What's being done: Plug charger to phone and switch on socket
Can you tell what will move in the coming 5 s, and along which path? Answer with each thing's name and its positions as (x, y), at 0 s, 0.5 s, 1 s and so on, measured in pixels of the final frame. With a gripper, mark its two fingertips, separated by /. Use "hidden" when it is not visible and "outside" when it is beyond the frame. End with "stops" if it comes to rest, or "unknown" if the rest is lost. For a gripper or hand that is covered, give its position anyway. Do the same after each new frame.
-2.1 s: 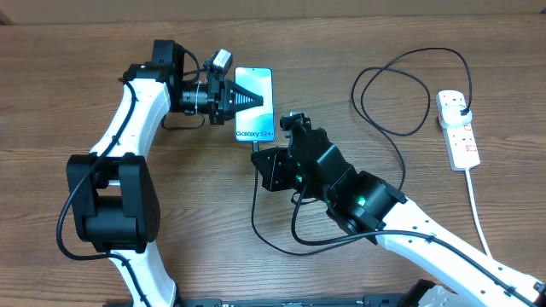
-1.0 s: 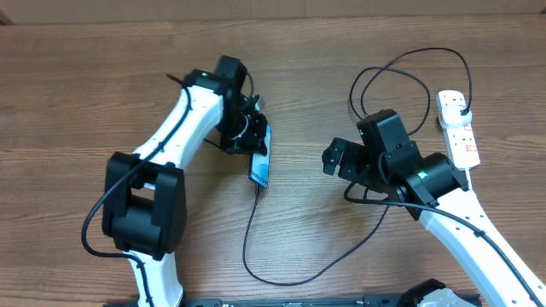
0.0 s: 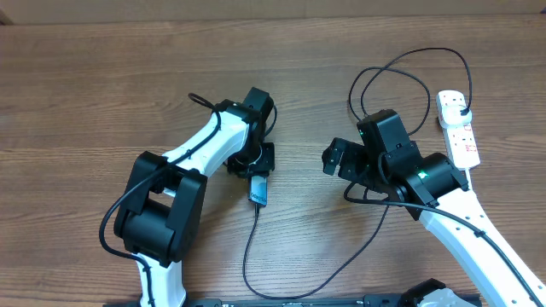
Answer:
robot's left gripper: (255, 176)/(264, 175) (251, 175)/(264, 174) (247, 175)/(267, 174) (246, 175)/(268, 174) (238, 174)/(272, 172) (218, 158)/(255, 150) (198, 155)/(234, 143) stops

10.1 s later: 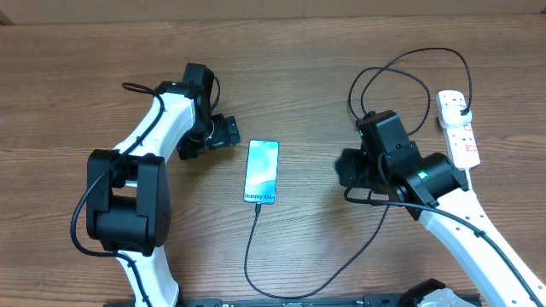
robot's right gripper: (341, 167)/(351, 168) (400, 138)/(416, 142) (445, 124)/(492, 151) (485, 118)/(526, 149) (498, 124)/(532, 156) (475, 132)/(505, 161) (472, 128)/(499, 157) (466, 131)/(492, 161) (462, 138)/(492, 167) (475, 121)/(510, 150) (477, 117)/(512, 145)

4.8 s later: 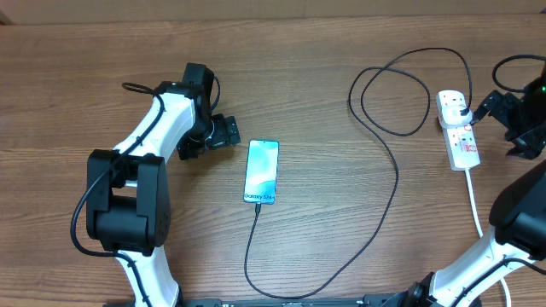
robot's left gripper: (198, 155)/(234, 143) (198, 155)/(234, 143) (198, 155)/(234, 143) (198, 155)/(234, 143) (192, 128)/(232, 115) (187, 127)/(228, 114) (200, 138)/(240, 128) (218, 155)/(255, 150) (212, 172)/(248, 169) (186, 186)/(221, 179) (183, 195)/(217, 189)
robot's right gripper: (474, 123)/(509, 151) (480, 109)/(515, 137) stops

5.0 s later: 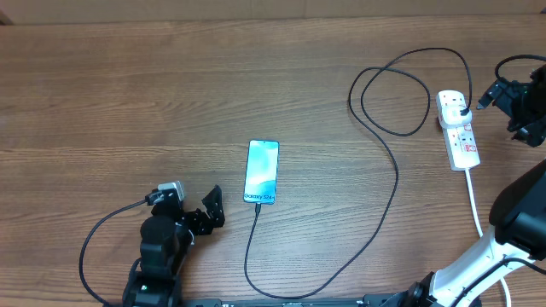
robot's left gripper: (183, 195)/(217, 189) (165, 182)/(206, 182) (144, 182)/(187, 178) stops
robot's right gripper: (481, 108)/(516, 136) (481, 108)/(516, 135) (481, 108)/(516, 135) (481, 108)/(516, 135) (481, 108)/(516, 135) (481, 108)/(516, 136) (466, 83)/(506, 108) (438, 64)/(488, 81) (462, 78)/(521, 94) (431, 93)/(489, 102) (402, 91)/(455, 97)

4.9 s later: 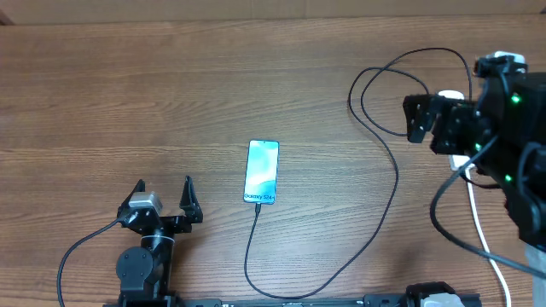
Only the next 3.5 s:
robot's right gripper: (406, 99)/(460, 105) (381, 103)/(427, 105) (379, 120)/(423, 116) (378, 145)/(420, 136) (375, 166)/(416, 155) (372, 179)/(411, 170) stops

